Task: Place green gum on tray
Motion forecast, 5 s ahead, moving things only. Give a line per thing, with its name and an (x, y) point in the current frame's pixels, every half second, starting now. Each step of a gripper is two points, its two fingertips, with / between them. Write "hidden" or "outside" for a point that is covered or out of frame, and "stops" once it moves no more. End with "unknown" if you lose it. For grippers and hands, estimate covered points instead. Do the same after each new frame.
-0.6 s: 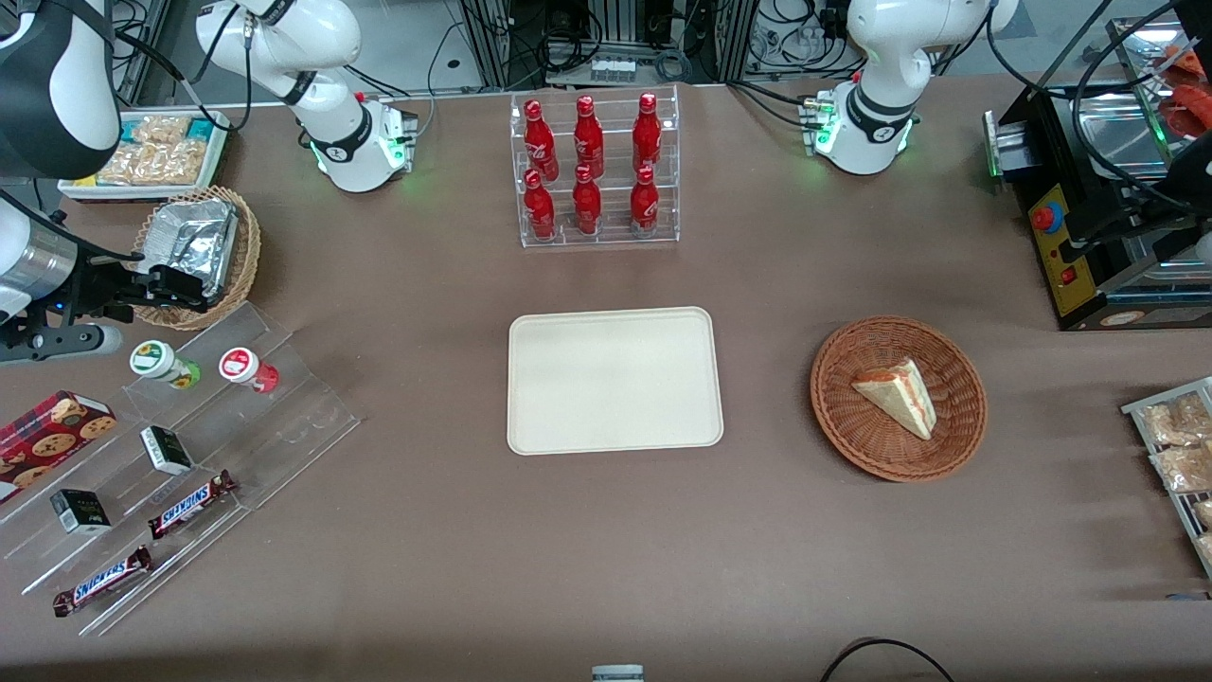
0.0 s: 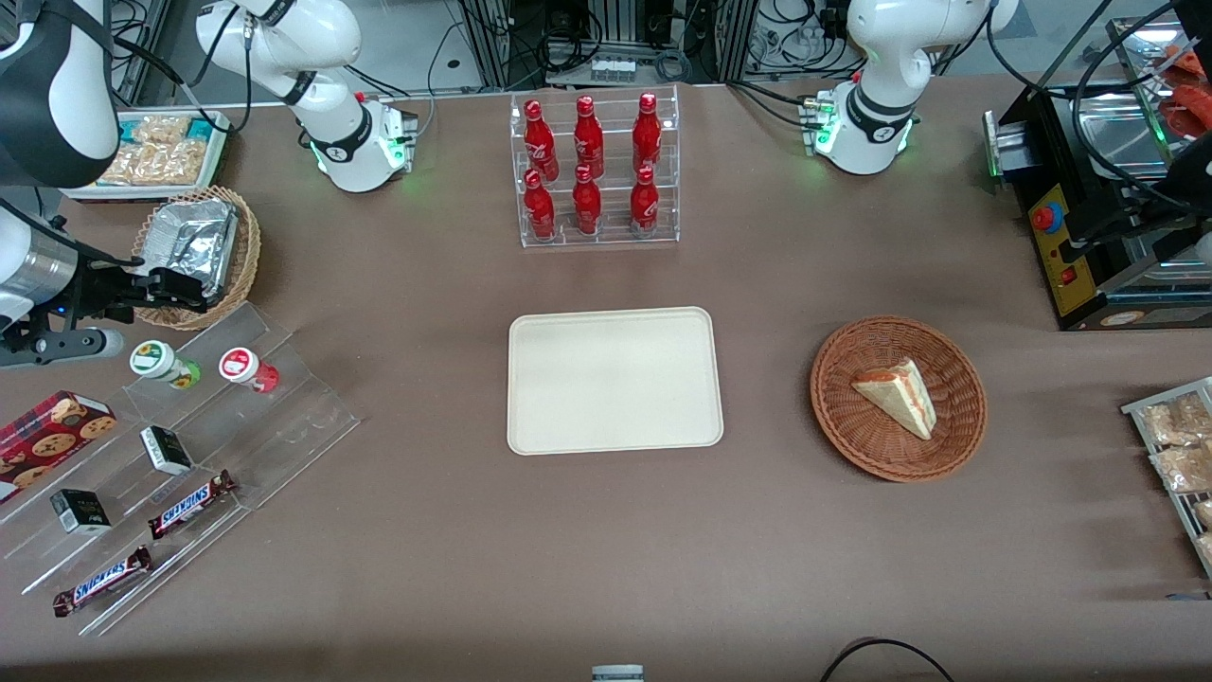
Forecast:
green gum bottle with white lid: (165, 364) (165, 364) (165, 364) (165, 364) (165, 364) (165, 364) (162, 363) (163, 363) (233, 364) (290, 360) hidden
gripper: (135, 316)/(203, 308) (112, 339)/(176, 319) (87, 362)/(147, 329) (88, 379)/(143, 339) (109, 385)/(161, 346) (125, 383)/(174, 346) (143, 377)/(174, 355) (138, 375)/(169, 351) (207, 376)/(238, 352) (322, 371)/(354, 353) (443, 377)/(476, 366)

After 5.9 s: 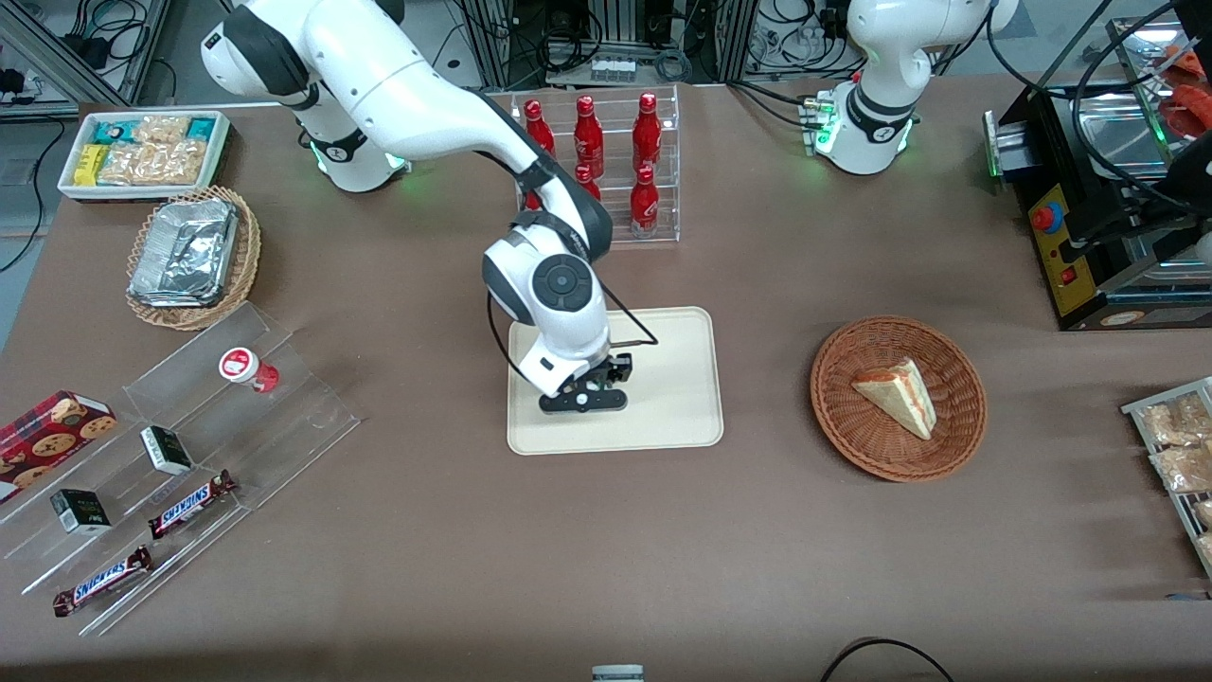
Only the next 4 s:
gripper: (578, 387)/(609, 385) (592, 378)/(622, 376) (588, 375)/(630, 372) (588, 375)/(637, 371) (581, 380)/(633, 374) (520, 375)/(576, 363) (402, 378)/(461, 355) (288, 380)/(349, 356) (186, 355)/(251, 341)

